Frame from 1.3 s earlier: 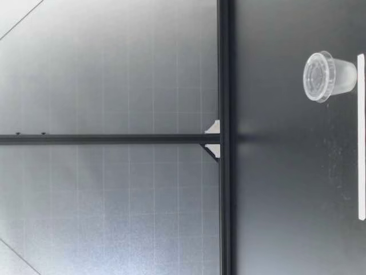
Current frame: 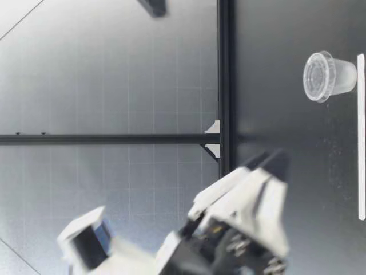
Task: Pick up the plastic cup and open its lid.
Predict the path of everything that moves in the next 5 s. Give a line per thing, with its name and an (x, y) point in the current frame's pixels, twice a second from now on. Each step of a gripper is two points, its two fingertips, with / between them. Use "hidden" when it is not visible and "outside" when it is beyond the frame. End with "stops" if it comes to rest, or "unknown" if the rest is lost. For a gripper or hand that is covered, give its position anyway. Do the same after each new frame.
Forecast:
translucent plastic cup: (335, 77) (335, 77) (334, 78) (333, 82) (331, 87) (330, 90) (282, 103) (190, 124) (148, 132) (145, 134) (146, 138)
clear plastic lid: (319, 77) (319, 77) (319, 77) (321, 77) (324, 78) (325, 79) (273, 94) (176, 120) (133, 129) (128, 133) (123, 141)
robot's left gripper: (255, 161)/(274, 164) (305, 128)/(334, 126) (310, 107)/(341, 102) (312, 101)/(343, 95) (310, 93)/(340, 86) (317, 93)/(342, 88) (298, 104)/(315, 99) (174, 128)/(172, 127) (157, 131)/(149, 132) (155, 133)/(147, 134) (159, 136)/(151, 138)
robot's right gripper: (143, 6)/(143, 6) (236, 61)/(236, 61) (269, 63)/(269, 63) (296, 53)/(296, 53) (314, 57)/(314, 57) (310, 62)/(310, 62) (146, 62)/(146, 62) (87, 49)/(68, 64) (136, 69)/(79, 78) (145, 95)/(89, 99) (101, 91)/(51, 87)

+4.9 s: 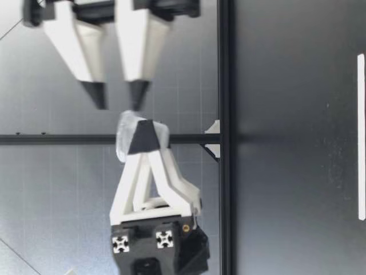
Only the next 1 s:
translucent plastic cup: (145, 136) (149, 146) (134, 169)
clear plastic lid: (128, 136) (246, 110) (334, 87)
robot's left gripper: (156, 135)/(149, 136) (161, 140)/(155, 142) (141, 171)/(141, 176)
robot's right gripper: (124, 96)/(73, 96) (69, 61)/(23, 53) (106, 62)/(98, 69)

